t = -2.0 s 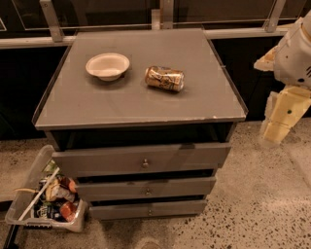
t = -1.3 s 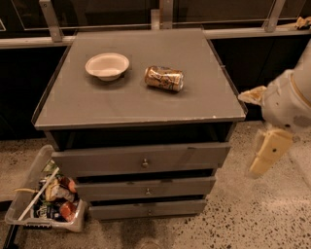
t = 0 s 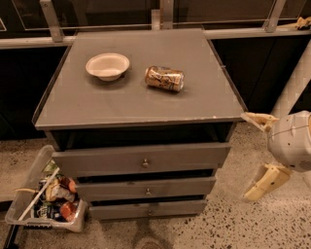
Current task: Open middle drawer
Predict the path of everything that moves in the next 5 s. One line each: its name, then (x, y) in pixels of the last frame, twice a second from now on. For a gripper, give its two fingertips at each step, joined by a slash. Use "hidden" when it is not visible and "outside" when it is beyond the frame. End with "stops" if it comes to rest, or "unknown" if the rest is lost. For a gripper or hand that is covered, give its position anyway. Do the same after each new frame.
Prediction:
robot gripper: (242, 115)/(244, 199) (225, 128)/(223, 205) (215, 140)/(205, 211) (214, 144)/(202, 213) (208, 149)/(199, 216) (200, 155)/(199, 220) (196, 163)/(199, 226) (193, 169)/(198, 229) (192, 171)/(197, 228) (190, 171)/(194, 224) (190, 171)/(191, 220)

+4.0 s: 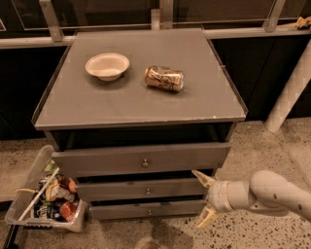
robot gripper: (192, 171)/(197, 228) (190, 171)/(194, 224) (190, 171)/(191, 220) (190, 171)/(188, 217) (190, 171)/(186, 215) (191, 171)/(184, 213) (187, 172)/(181, 204) (182, 175)/(180, 196) (182, 179)/(181, 193) stops

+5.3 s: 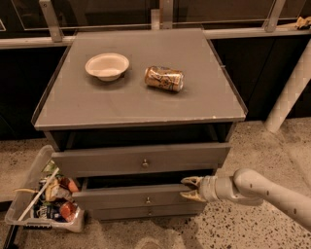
gray wooden drawer: (146, 189) (146, 190) (146, 191) (146, 194) (146, 196) (146, 196) (146, 196) (146, 198) (146, 200) (146, 205) (146, 209)
robot gripper: (181, 181)/(180, 194) (184, 177)/(182, 209) (187, 175)/(181, 206) (183, 187)/(182, 204) (184, 192)/(182, 207) (184, 192)/(182, 207) (185, 193)/(183, 208) (186, 193)/(184, 214) (188, 193)/(185, 221) (192, 204)/(191, 224) outside

